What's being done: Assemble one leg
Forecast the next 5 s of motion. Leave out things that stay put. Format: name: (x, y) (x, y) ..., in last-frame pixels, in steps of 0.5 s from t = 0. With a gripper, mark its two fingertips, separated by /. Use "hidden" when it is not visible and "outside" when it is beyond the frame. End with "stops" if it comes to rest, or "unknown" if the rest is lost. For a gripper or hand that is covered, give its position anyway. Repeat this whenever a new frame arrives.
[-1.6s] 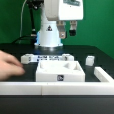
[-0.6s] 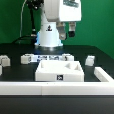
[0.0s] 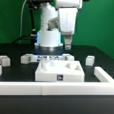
white square tabletop: (60, 70) (60, 70) (60, 70) (60, 70) (60, 70) (60, 70) (59, 69) (60, 69) (65, 70) (67, 71) (69, 72)
gripper: (67, 49)/(68, 48) (69, 52)/(69, 51) (66, 58)/(67, 56) (65, 60)/(66, 57) (63, 64)/(64, 60) (64, 67)/(65, 63) (64, 65)/(64, 64) (64, 65)/(64, 64) (67, 66)/(67, 65) (69, 66)/(69, 66) (75, 69)/(75, 69)

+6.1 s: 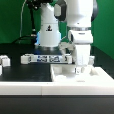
gripper: (78, 73)/(74, 67) (78, 65)/(76, 60) (78, 59)/(76, 54) (73, 58)/(81, 55) (76, 59)/(90, 57) (78, 58)/(93, 57) (80, 57)/(95, 58) (78, 57)/(93, 58) (80, 56)/(95, 57) (81, 57)/(96, 58) (82, 60)/(96, 61)

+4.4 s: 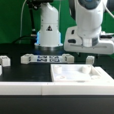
white table leg with tags: (90, 60) (90, 60) (90, 60) (90, 59) (89, 58) (89, 53) (90, 47) (90, 38) (87, 46) (77, 43) (79, 43)
gripper: (81, 57)/(96, 58) (81, 59)/(96, 60) (83, 61)/(97, 62) (87, 61)/(93, 62) (87, 61)/(93, 62) (86, 49)/(93, 49) (87, 49)/(94, 49) (86, 37)/(94, 37) (82, 46)/(89, 45) (74, 40)/(81, 40) (77, 40)/(84, 39)

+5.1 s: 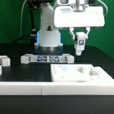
white square tabletop: (76, 76) (76, 76) (76, 76) (76, 76) (76, 76) (76, 76) (75, 75) (71, 74) stops
white table leg with tags: (80, 43) (83, 44) (85, 49) (88, 54) (93, 58) (99, 62) (98, 65) (93, 66) (92, 66) stops
gripper: (76, 40)/(84, 40) (79, 41)/(86, 40) (80, 48)/(88, 47) (81, 50)/(89, 49) (91, 54)/(100, 53) (94, 59)/(103, 58) (94, 62)/(102, 61) (88, 63)/(96, 62) (83, 64)/(100, 63) (83, 62)/(100, 61) (84, 59)/(102, 57)

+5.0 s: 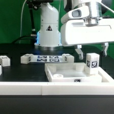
white square tabletop: (71, 74) (71, 74) (71, 74) (72, 74) (73, 74) (76, 73) stops
white table leg with tags: (92, 66) (92, 66) (93, 66) (94, 66) (95, 66) (96, 66) stops
gripper: (84, 59)/(102, 57) (83, 59)/(101, 56) (84, 60)/(99, 57) (88, 59)/(96, 58) (91, 59)/(101, 58) (92, 58)/(101, 59) (92, 58)/(102, 59) (88, 57)/(106, 60) (89, 58)/(109, 60) (88, 59)/(109, 60) (88, 60)/(109, 59)

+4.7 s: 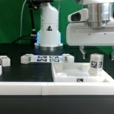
gripper: (88, 59)/(109, 60) (90, 61)/(109, 59) (90, 62)/(104, 58) (94, 61)/(100, 59) (93, 61)/(101, 60) (92, 60)/(101, 61) (92, 60)/(100, 62) (87, 60)/(107, 62) (88, 62)/(108, 61) (90, 63)/(107, 60) (94, 62)/(102, 61)

